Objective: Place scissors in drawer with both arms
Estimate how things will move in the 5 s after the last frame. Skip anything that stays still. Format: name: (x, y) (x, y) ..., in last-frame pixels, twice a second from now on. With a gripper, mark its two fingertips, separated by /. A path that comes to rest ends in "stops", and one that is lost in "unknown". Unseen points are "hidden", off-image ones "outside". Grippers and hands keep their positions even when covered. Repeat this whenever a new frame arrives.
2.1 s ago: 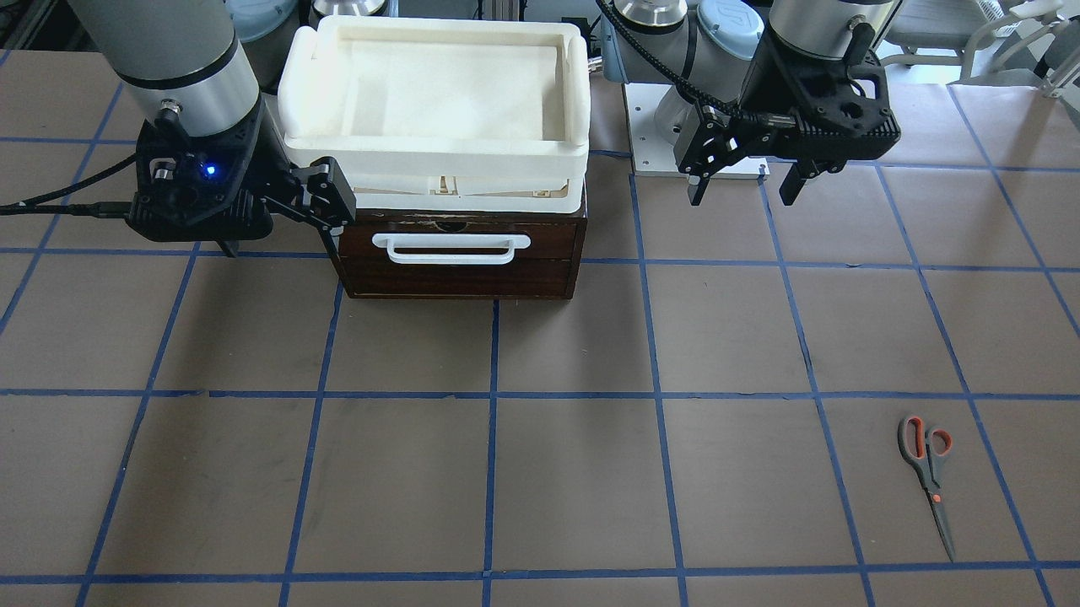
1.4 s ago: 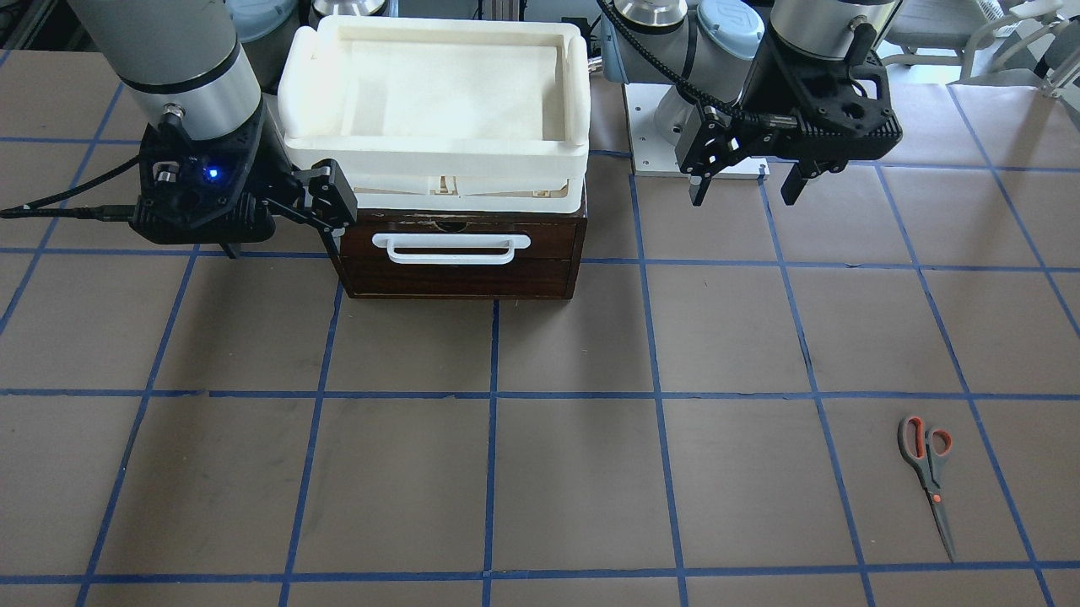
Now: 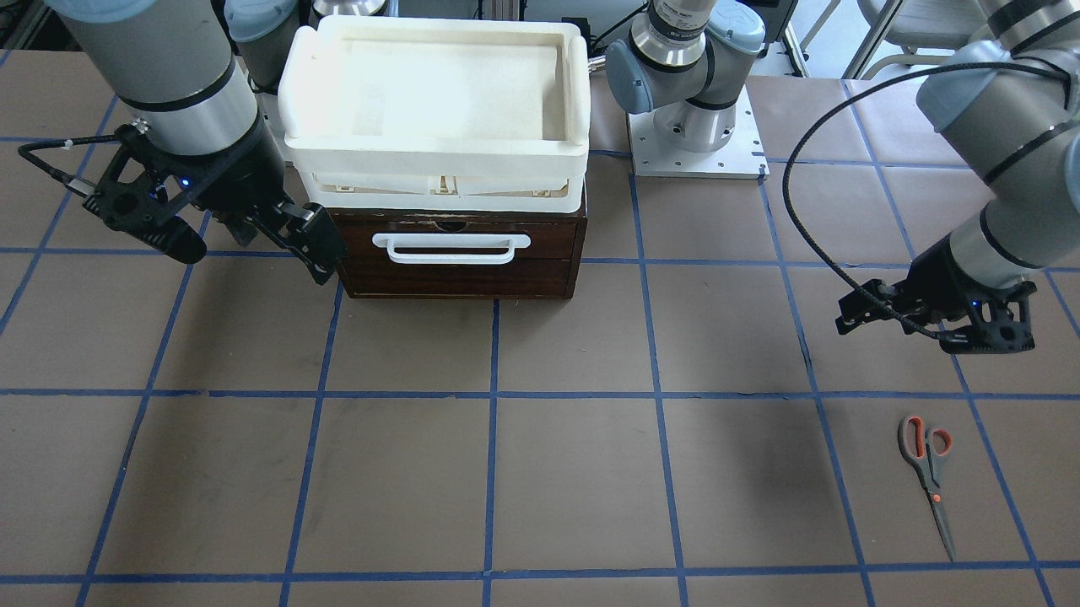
robot's left gripper: (913, 359)/(855, 359) (967, 431)/(907, 435) (976, 469)/(919, 469) (979, 488)/(922, 490) (965, 493)/(911, 495) (960, 483)/(906, 485) (947, 477)/(897, 478) (934, 479)/(905, 479) (938, 478)/(914, 479) stops
robot's right gripper: (354, 284)/(293, 239) (410, 295)/(367, 239) (444, 306)/(413, 245) (460, 314)/(436, 252) (462, 317)/(444, 255) (461, 320)/(447, 257) (462, 320)/(450, 257) (462, 314)/(452, 251) stops

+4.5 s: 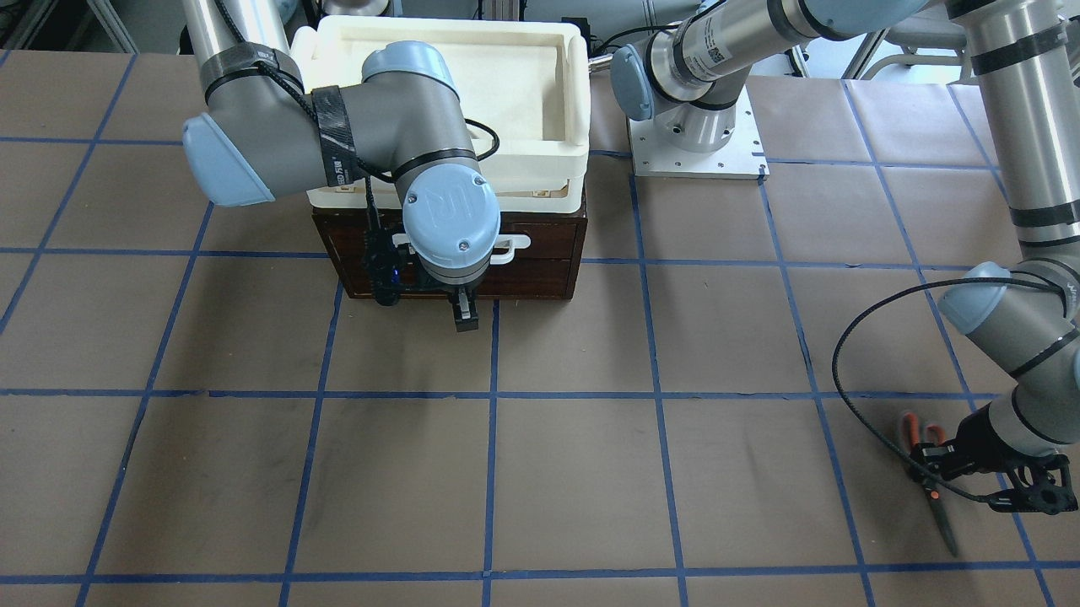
scissors with orange and grey handles: (930, 474) (927, 473) (925, 472) (925, 472) (930, 470) (900, 440) (838, 385) (775, 330) (763, 293) (750, 256) (738, 219)
wooden drawer with white handle: (457, 250) (457, 250) (457, 250) (457, 250) (455, 251) (453, 254) (452, 257) (451, 260) (449, 264) (448, 268) (447, 273)
robot's left gripper: (938, 476)/(913, 476) (943, 476)/(907, 476) (940, 477)/(905, 477) (933, 478)/(909, 479) (933, 479)/(914, 479) (940, 463)/(919, 462) (887, 396)/(863, 388) (789, 339)/(767, 323) (749, 269)/(731, 249) (733, 233)/(719, 212) (729, 233)/(718, 212)
robot's right gripper: (463, 308)/(455, 245) (463, 310)/(454, 248) (463, 312)/(454, 250) (463, 315)/(454, 253) (466, 327)/(454, 266) (466, 338)/(452, 277) (467, 347)/(452, 286) (470, 359)/(453, 299) (474, 374)/(456, 313) (469, 391)/(450, 329) (467, 400)/(446, 338)

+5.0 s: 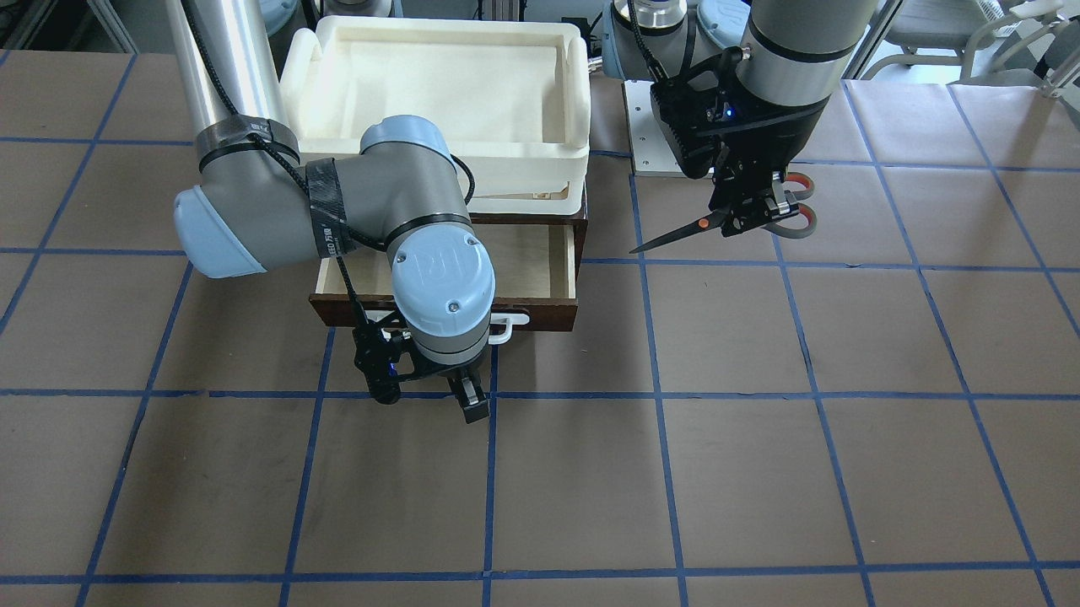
scissors with orange and grey handles: (737, 216) (736, 236) (719, 251) (668, 255) (637, 254) (611, 254) (569, 266) (530, 272) (492, 277) (456, 282) (454, 288)
wooden drawer with white handle: (447, 273) (445, 281) (443, 288) (442, 293) stops
robot's left gripper: (729, 234)/(718, 213) (732, 247)/(721, 226) (726, 275)/(714, 254) (669, 274)/(660, 253) (624, 265)/(618, 244) (611, 262)/(606, 241) (568, 273)/(566, 253) (483, 292)/(484, 272) (453, 289)/(454, 269) (447, 290)/(447, 271) (446, 297)/(446, 277)
robot's right gripper: (467, 402)/(446, 340) (466, 416)/(443, 353) (466, 429)/(441, 366) (468, 439)/(442, 376) (468, 448)/(441, 385) (459, 439)/(432, 374) (402, 423)/(364, 358) (326, 360)/(251, 321) (291, 291)/(202, 270) (304, 277)/(215, 259) (311, 266)/(216, 264)

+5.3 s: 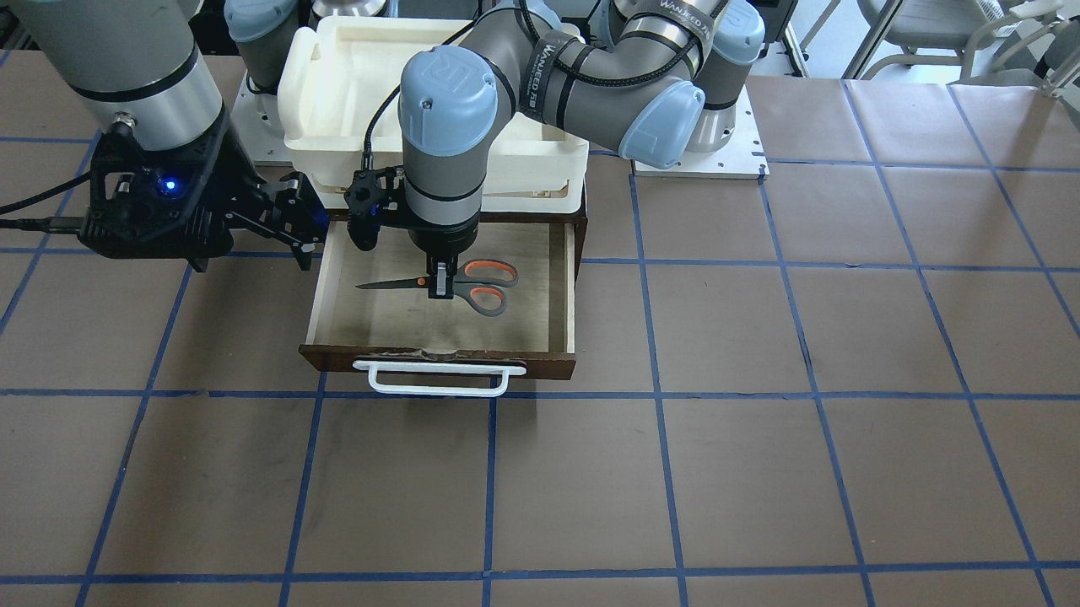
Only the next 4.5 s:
robot's left gripper: (440, 294)/(441, 274) (436, 291)/(436, 269) (435, 301)/(435, 259) (455, 315)/(449, 270) (557, 305)/(524, 261) (691, 280)/(625, 248) (755, 236)/(669, 219) (796, 214)/(709, 211) (786, 193)/(700, 193) (783, 186)/(698, 185)

